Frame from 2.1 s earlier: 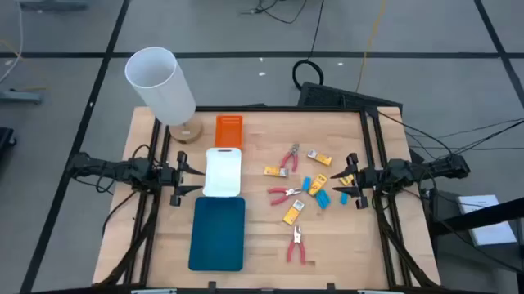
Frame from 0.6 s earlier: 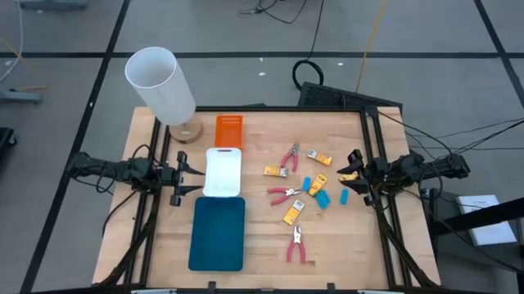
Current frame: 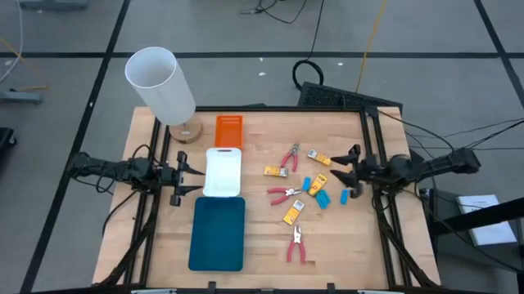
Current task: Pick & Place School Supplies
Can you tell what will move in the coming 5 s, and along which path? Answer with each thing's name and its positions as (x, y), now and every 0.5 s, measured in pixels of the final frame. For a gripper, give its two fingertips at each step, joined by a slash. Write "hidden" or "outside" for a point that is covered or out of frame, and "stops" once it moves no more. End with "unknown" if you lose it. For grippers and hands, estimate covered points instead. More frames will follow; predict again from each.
yellow stationery pack: (320, 157) (320, 157) (320, 157) (320, 157) (320, 157) (318, 156) (309, 158) (296, 166) (285, 173) (276, 172) (273, 168)
robot's left gripper: (206, 176)/(204, 187) (205, 176)/(204, 186) (205, 176)/(204, 186) (205, 176)/(204, 186) (205, 176)/(204, 186) (205, 176)/(204, 186) (205, 175)/(203, 186) (202, 168)/(199, 176) (208, 165)/(206, 171) (236, 165)/(238, 177) (262, 164)/(268, 179)
robot's right gripper: (328, 171)/(329, 160) (312, 160)/(319, 146) (321, 163)/(327, 151) (322, 166)/(328, 154) (323, 167)/(328, 159) (322, 164)/(325, 159) (310, 161)/(312, 155) (296, 177)/(297, 169) (287, 182)/(287, 174) (275, 179)/(276, 171) (276, 173)/(278, 165)

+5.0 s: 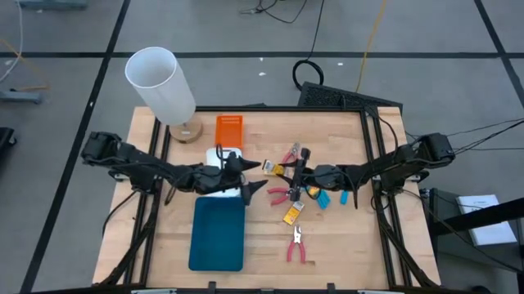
yellow stationery pack: (273, 168) (273, 168) (273, 167) (273, 167) (249, 154) (226, 140) hidden hidden hidden (229, 139) (229, 139)
robot's left gripper: (262, 164)/(268, 179) (264, 158)/(271, 170) (267, 159)/(271, 166) (269, 163)/(269, 164) (247, 142)/(248, 143) (225, 129)/(227, 130) (224, 128)/(226, 129) (223, 126)/(226, 128) (221, 125)/(231, 130) (227, 125)/(236, 131) (234, 136)/(242, 143)
robot's right gripper: (276, 173)/(278, 165) (276, 172)/(278, 164) (276, 172)/(278, 164) (276, 172)/(278, 164) (276, 174)/(279, 166) (277, 175)/(279, 167) (277, 176)/(279, 167) (277, 176)/(279, 167) (277, 176)/(279, 167) (296, 174)/(298, 165) (347, 181)/(354, 175)

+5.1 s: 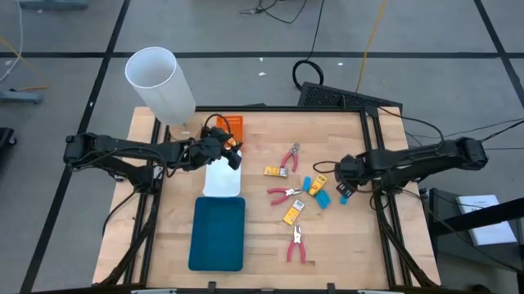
yellow stationery pack: hidden hidden hidden hidden (347, 167) (346, 167) (339, 165) (324, 162) (308, 158) (298, 156) (297, 155)
blue eraser: (344, 197) (344, 197) (347, 183) stops
robot's left gripper: (234, 136)/(242, 143) (234, 136)/(242, 143) (234, 137)/(243, 145) (235, 138)/(243, 145) (235, 138)/(243, 145) (235, 138)/(243, 146) (235, 138)/(243, 146) (250, 146)/(256, 153) (269, 156)/(274, 160) (285, 156)/(291, 162) (289, 153)/(295, 159)
robot's right gripper: (350, 185)/(357, 178) (344, 191)/(350, 185) (332, 182)/(337, 175) (333, 172)/(337, 164) (341, 167)/(348, 158) (343, 172)/(349, 164) (340, 169)/(344, 163) (323, 158)/(328, 153) (300, 157)/(303, 150) (297, 160)/(300, 152) (296, 159)/(299, 151)

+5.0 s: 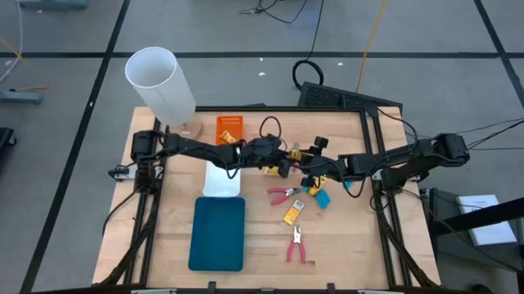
yellow stationery pack: (297, 155) (297, 155) (297, 155) (296, 152) (284, 148) (255, 140) (232, 132) (228, 130) (230, 130) (234, 131) (236, 131)
robot's left gripper: (289, 153)/(295, 159) (290, 151)/(296, 157) (293, 155)/(293, 155) (291, 151)/(291, 151) (280, 144)/(280, 144) (243, 142)/(243, 142) (226, 135)/(226, 135) (226, 132)/(226, 132) (224, 129)/(229, 131) (231, 130)/(240, 135) (241, 135)/(249, 140)
robot's right gripper: (296, 159)/(299, 151) (296, 159)/(299, 151) (296, 159)/(299, 151) (295, 162)/(300, 148) (306, 159)/(315, 143) (308, 161)/(316, 146) (305, 167)/(311, 151) (305, 168)/(311, 153) (305, 169)/(311, 153) (305, 174)/(309, 158) (325, 179)/(333, 166)

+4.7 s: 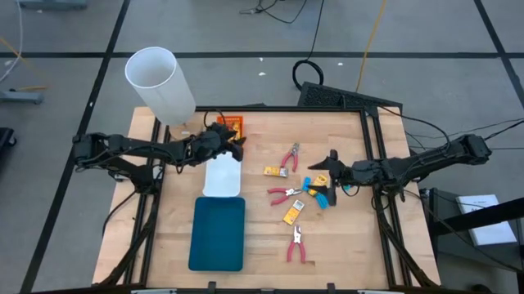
blue eraser: (348, 182) hidden hidden hidden hidden hidden hidden hidden hidden (309, 166) (292, 163)
robot's left gripper: (238, 133)/(246, 138) (241, 135)/(249, 140) (241, 135)/(249, 140) (242, 136)/(249, 141) (242, 135)/(249, 141) (242, 135)/(249, 141) (242, 135)/(249, 141) (242, 135)/(249, 141) (242, 135)/(249, 141) (242, 136)/(249, 141) (256, 150)/(260, 154)
robot's right gripper: (307, 186)/(308, 169) (342, 181)/(355, 173) (339, 190)/(353, 184) (338, 185)/(352, 181) (332, 173)/(346, 169) (341, 179)/(353, 175) (342, 180)/(352, 177) (342, 181)/(348, 179) (335, 177)/(339, 176) (302, 168)/(304, 165) (289, 167)/(290, 162)

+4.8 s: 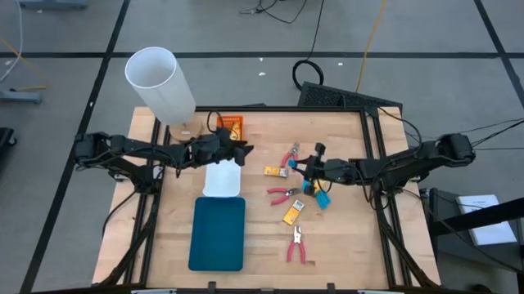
blue eraser: (293, 164) (292, 162) (290, 160) (289, 159) (289, 159) (289, 159) (279, 161) (255, 168) (235, 171) (222, 171) (227, 182)
robot's left gripper: (248, 143)/(254, 147) (266, 155)/(270, 159) (282, 158)/(288, 164) (282, 154)/(288, 160) (285, 156)/(290, 162) (287, 158)/(289, 160) (285, 152)/(286, 152) (262, 162)/(262, 163) (230, 173)/(231, 173) (223, 172)/(223, 173) (222, 172)/(224, 173)
robot's right gripper: (292, 167)/(293, 163) (287, 165)/(288, 161) (288, 161)/(289, 157) (288, 161)/(289, 157) (288, 161)/(289, 157) (288, 161)/(289, 157) (288, 163)/(293, 154) (304, 163)/(309, 152) stops

